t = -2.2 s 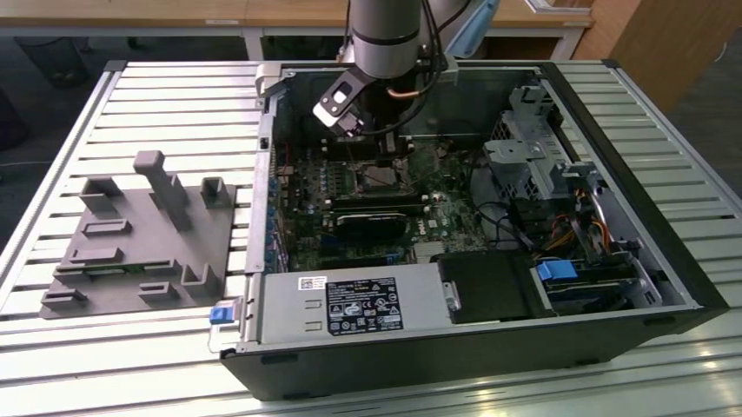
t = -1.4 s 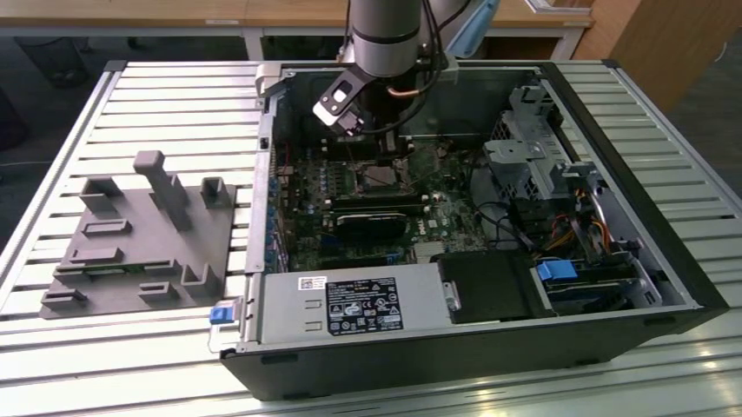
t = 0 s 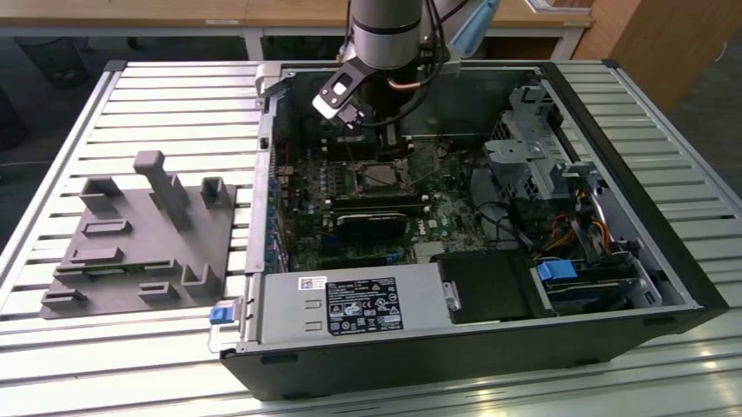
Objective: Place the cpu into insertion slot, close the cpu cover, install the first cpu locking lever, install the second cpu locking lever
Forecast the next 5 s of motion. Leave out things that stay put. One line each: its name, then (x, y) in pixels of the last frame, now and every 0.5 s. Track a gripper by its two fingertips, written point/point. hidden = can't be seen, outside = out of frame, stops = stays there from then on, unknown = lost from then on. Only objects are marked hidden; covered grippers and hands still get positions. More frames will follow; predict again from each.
gripper: (391, 182)/(391, 182) (391, 180)/(391, 179) (392, 174)/(391, 174) (392, 166)/(392, 166) (392, 165)/(392, 165) (393, 167)/(393, 167) (395, 168)/(395, 167) (396, 164)/(396, 163) (399, 162)/(399, 161) (406, 162)/(406, 162) (408, 166)/(408, 165)

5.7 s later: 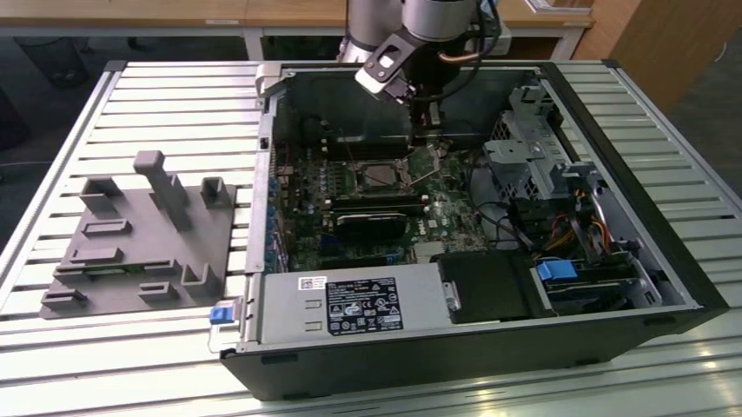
gripper: (424, 166)/(424, 165) (431, 167)/(431, 167) (435, 170)/(435, 170) (442, 170)/(442, 170) (444, 170)/(444, 170) (446, 170)/(446, 170) (448, 170)/(448, 170) (451, 170)/(451, 170) stops

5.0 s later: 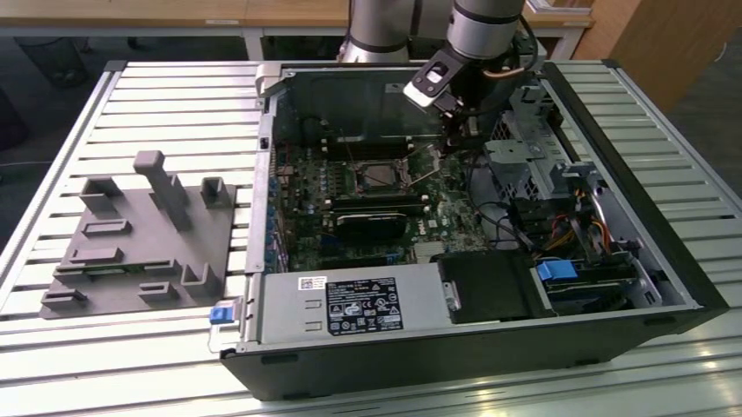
metal cpu cover: (403, 171) (403, 171) (403, 171) (403, 171) (386, 175) (379, 176) stops

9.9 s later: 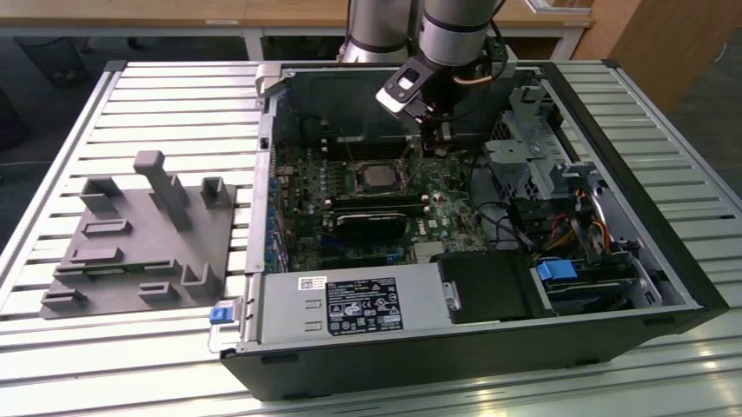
cpu locking lever: (412, 161) (412, 160) (411, 160) (410, 160) (409, 160) (408, 159) (406, 159) (403, 158) (400, 158) stops
gripper: (433, 175)/(433, 175) (432, 175)/(432, 175) (431, 175)/(431, 175) (430, 175)/(430, 175) (429, 175)/(429, 175) (426, 176)/(426, 175) (424, 176)/(424, 176) (421, 176)/(421, 176) (418, 177)/(418, 177) (414, 178)/(414, 177) (410, 178)/(410, 178)

